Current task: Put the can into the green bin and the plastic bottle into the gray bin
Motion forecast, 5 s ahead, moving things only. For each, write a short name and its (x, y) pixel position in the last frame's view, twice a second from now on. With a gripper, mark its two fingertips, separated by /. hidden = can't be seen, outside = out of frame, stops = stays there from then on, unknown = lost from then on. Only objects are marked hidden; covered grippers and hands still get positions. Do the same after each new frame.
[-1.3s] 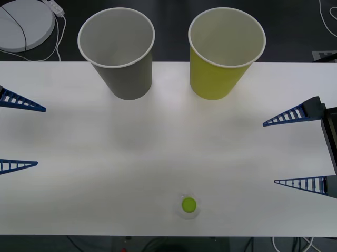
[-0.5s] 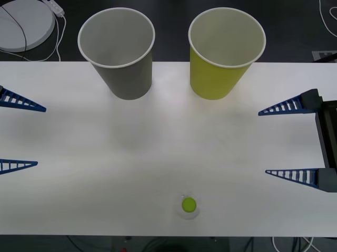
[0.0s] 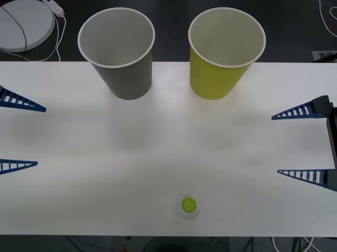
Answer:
robot's right gripper: (279, 170)/(273, 120) (296, 184)/(287, 136) (303, 209)/(293, 161) (292, 226)/(284, 179) (280, 229)/(274, 182) (264, 229)/(259, 183) (241, 229)/(237, 184) (226, 229)/(223, 184) (213, 227)/(210, 183) (198, 226)/(196, 182) (185, 227)/(183, 183)

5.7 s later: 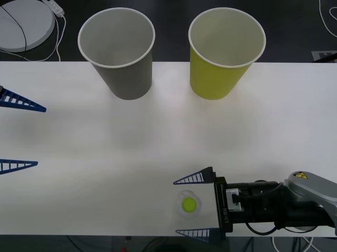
clear plastic bottle with green cap: (187, 206) (188, 206) (193, 204) (198, 202) (204, 196) (210, 187) (225, 165) (243, 148) (252, 135) (252, 123) (248, 111)
robot's right gripper: (177, 231)/(174, 186) (176, 219)/(175, 197) (177, 210)/(177, 204) (183, 208)/(182, 201) (189, 203)/(189, 197) (193, 191)/(194, 184) (207, 166)/(208, 159) (227, 147)/(229, 141) (240, 130)/(241, 124) (238, 111)/(239, 106) (231, 96)/(233, 91)

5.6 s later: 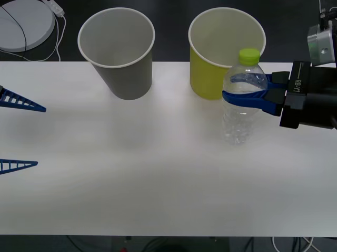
clear plastic bottle with green cap: (243, 97) (233, 85) (221, 66) (205, 51) (193, 36) (182, 21) (175, 4) (162, 0) (149, 0) (134, 0) (124, 0)
robot's right gripper: (224, 88)/(227, 83) (214, 74)/(217, 70) (202, 56)/(205, 53) (185, 40)/(188, 37) (169, 23)/(173, 20) (162, 6)/(166, 4) outside outside outside outside outside

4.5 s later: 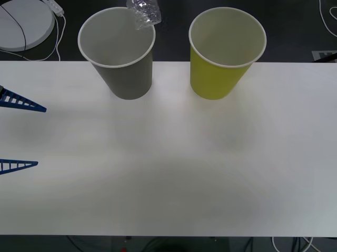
clear plastic bottle with green cap: (134, 0) (124, 0) (119, 0) (116, 0) (112, 5) (110, 32) (113, 60) (120, 69) stops
robot's right gripper: outside outside outside outside outside outside outside outside outside outside (133, 6)/outside

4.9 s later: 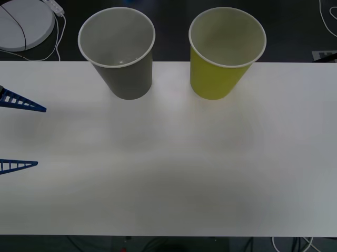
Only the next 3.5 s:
robot's right gripper: (129, 3)/outside (159, 22)/outside (182, 45)/(190, 12) (204, 76)/(205, 36) (226, 108)/(225, 61) (257, 133)/(251, 86) (291, 154)/(282, 104) (301, 166)/(290, 113)

